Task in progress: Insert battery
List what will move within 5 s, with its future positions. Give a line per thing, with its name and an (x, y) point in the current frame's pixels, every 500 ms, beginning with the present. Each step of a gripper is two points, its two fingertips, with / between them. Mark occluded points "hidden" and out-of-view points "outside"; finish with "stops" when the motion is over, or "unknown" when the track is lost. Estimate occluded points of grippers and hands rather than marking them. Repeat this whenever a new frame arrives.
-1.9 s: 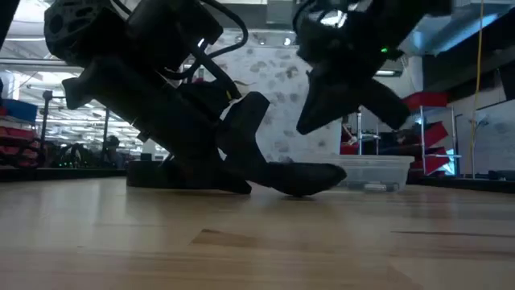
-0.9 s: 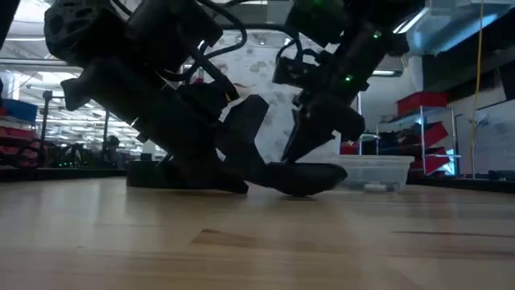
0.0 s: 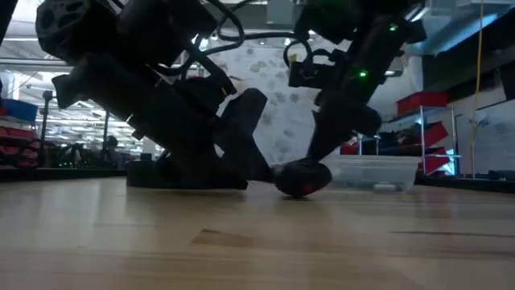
black computer mouse: (302, 177) (306, 177) (310, 177) (311, 176) (315, 177) (315, 177) (314, 176) (312, 176) (318, 169) (292, 173) (292, 175)
left gripper: (273, 180)/(245, 187) (279, 178)/(249, 182) (281, 177)/(253, 181) (281, 177)/(254, 182) (283, 177)/(256, 180) (284, 177)/(256, 180) (282, 177)/(256, 181) (281, 176)/(256, 183) (284, 175)/(256, 180) (276, 177)/(251, 183) (271, 183)/(247, 187)
right gripper: (307, 160)/(311, 164) (315, 155)/(320, 159) (316, 153)/(322, 157) (313, 160)/(319, 164) (315, 154)/(319, 159) (315, 156)/(321, 160) (311, 159)/(317, 163) (307, 161)/(314, 166) (312, 158)/(321, 163) (305, 166)/(311, 171) (313, 164)/(322, 170)

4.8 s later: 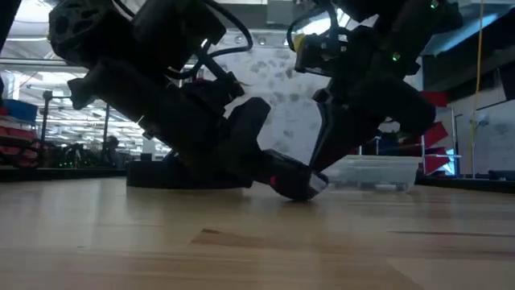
black computer mouse: (292, 174) (292, 177) (291, 180) (289, 178) (284, 170) (375, 161) (448, 178) (458, 188) stops
round black clock: (185, 175) (185, 175) (185, 175) (185, 175) (185, 175) (185, 175) (185, 175) (187, 173) (190, 169) (193, 122) (171, 81)
left gripper: (274, 180)/(250, 185) (265, 188)/(242, 189) (258, 194)/(236, 192) (258, 195)/(236, 192) (255, 190)/(237, 188) (248, 156)/(230, 160) (244, 134)/(223, 138) (234, 138)/(215, 142) (218, 154)/(205, 160) (205, 102)/(192, 109) (182, 35)/(167, 51)
right gripper: (309, 167)/(315, 172) (319, 160)/(334, 167) (322, 148)/(347, 165) (296, 137)/(327, 175) (281, 149)/(299, 170) (341, 139)/(356, 147) (378, 160)/(405, 167) (370, 151)/(405, 160) (356, 118)/(395, 128) (326, 64)/(359, 81) (250, 14)/(272, 52)

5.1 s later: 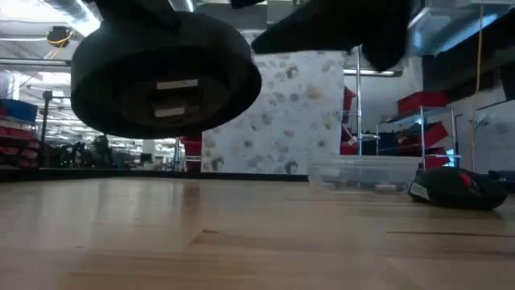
round black clock: (166, 77) (166, 88) (167, 58) (176, 107) (172, 143) (154, 160) (145, 174) (110, 178) (69, 181) (28, 183) (21, 184)
left gripper: (176, 27)/(161, 44) (175, 39)/(161, 56) (165, 8)/(150, 24) (155, 28)/(121, 36) (139, 78)/(105, 83) (118, 139)/(103, 147) (103, 153)/(88, 159) outside outside outside outside
right gripper: (234, 6)/(253, 48) (223, 55)/(229, 82) (225, 4)/(236, 28) (228, 58)/(242, 80) (229, 100)/(243, 122) (238, 106)/(254, 128) (260, 83)/(292, 97) (282, 100)/(310, 109) (304, 126)/(322, 132) (326, 152)/(334, 155) (326, 175)/(334, 177)

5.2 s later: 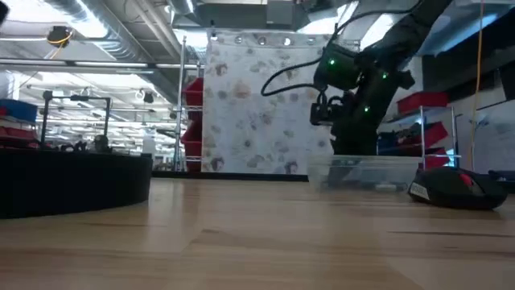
round black clock: (22, 184) (37, 184) (65, 184) (80, 183) (90, 183) (100, 182) (109, 182) stops
black and copper battery: (343, 184) (343, 184) (343, 184) (346, 184) (349, 184) (349, 184) (348, 180) (340, 163) (331, 147) (293, 83) (319, 169)
left gripper: outside outside outside outside outside outside outside outside outside (70, 65)/(62, 71) (98, 72)/(89, 77)
right gripper: (324, 184)/(333, 185) (324, 182)/(332, 184) (328, 178)/(336, 182) (335, 183)/(343, 185) (338, 184)/(349, 185) (341, 183)/(352, 184) (342, 179)/(352, 181) (334, 162)/(343, 165) (326, 145)/(334, 149) (284, 78)/(291, 85) (304, 160)/(310, 167)

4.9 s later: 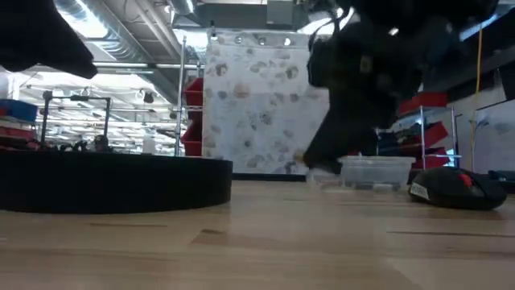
black and copper battery: (318, 163) (322, 196) (303, 198) (289, 204) (296, 219) (250, 257) hidden hidden hidden hidden hidden
left gripper: (97, 72)/(89, 77) (98, 72)/(90, 78) (100, 74)/(92, 80) (102, 76)/(94, 83) (103, 78)/(95, 85) (104, 78)/(96, 85) (106, 78)/(98, 85) outside outside (105, 89)/(97, 95) outside
right gripper: (305, 159)/(311, 166) (299, 166)/(306, 171) (294, 176)/(313, 186) (288, 177)/(316, 188) (282, 138)/(307, 136) (240, 212)/(283, 220) (227, 123)/(284, 143) (90, 177)/(117, 197) (5, 274)/(31, 280) (80, 143)/(170, 142) (51, 160)/(127, 167)

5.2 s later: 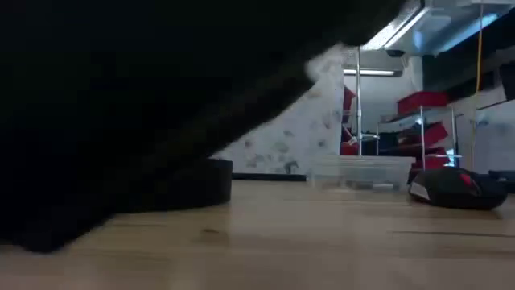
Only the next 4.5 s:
round black clock: (110, 182) (110, 182) hidden (110, 182) (110, 182) (110, 182) (110, 182) (110, 182) (138, 186) (141, 188)
black and copper battery: hidden hidden hidden (234, 201) (311, 200) (322, 200) (319, 199) (224, 112) (154, 131) (167, 140)
left gripper: outside outside outside (109, 89)/(103, 97) (109, 89)/(102, 97) (107, 112)/(99, 120) (105, 118)/(97, 126) (72, 110)/(65, 115) (101, 158)/(89, 162) (108, 158)/(95, 162)
right gripper: (0, 238)/(44, 250) (32, 261)/(50, 268) (124, 192)/(154, 196) (220, 77)/(239, 91) (299, 158)/(342, 181) (307, 193)/(348, 207) (323, 199)/(340, 206) (233, 119)/(240, 126) (160, 140)/(167, 147) (171, 150)/(179, 156)

